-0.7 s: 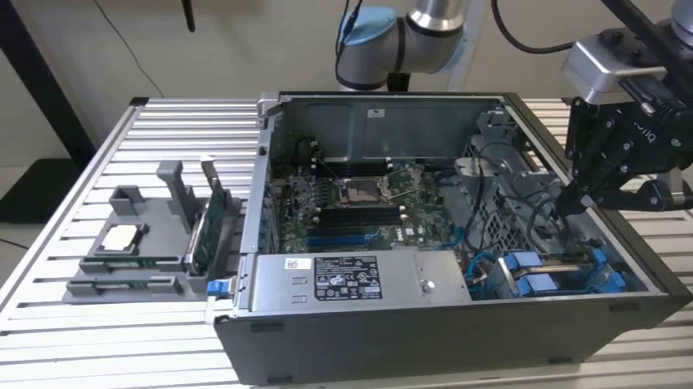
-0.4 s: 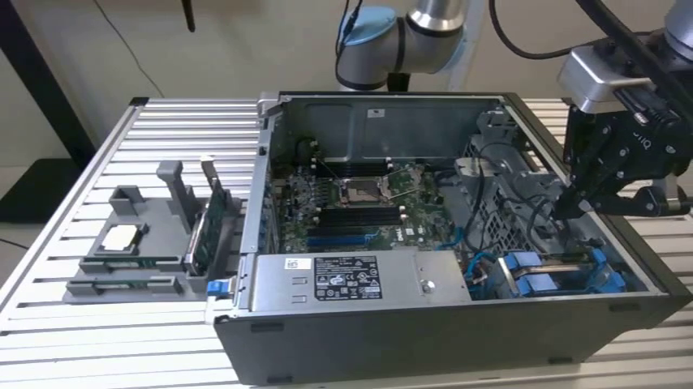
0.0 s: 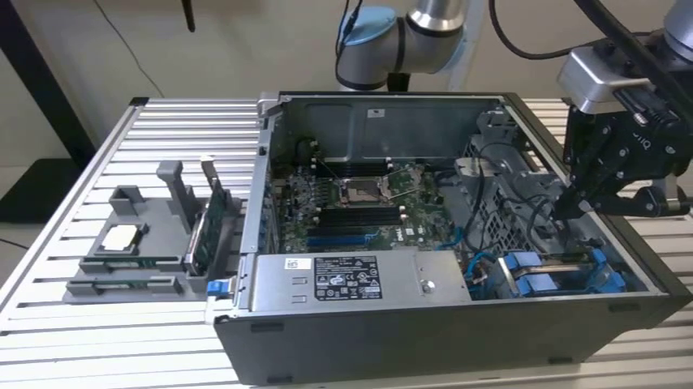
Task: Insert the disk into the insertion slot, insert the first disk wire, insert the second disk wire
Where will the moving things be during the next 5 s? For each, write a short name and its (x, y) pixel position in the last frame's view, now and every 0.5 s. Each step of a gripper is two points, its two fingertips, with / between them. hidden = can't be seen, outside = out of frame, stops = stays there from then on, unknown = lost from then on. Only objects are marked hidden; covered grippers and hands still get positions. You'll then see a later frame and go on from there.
gripper: (565, 208)/(568, 213) (565, 209)/(568, 214) (563, 214)/(566, 218) (561, 219)/(564, 224) (559, 222)/(562, 226) (559, 223)/(562, 227) (558, 224)/(561, 229) (556, 227)/(559, 231) (555, 229)/(558, 234) (557, 232)/(560, 237) (561, 237)/(564, 242)

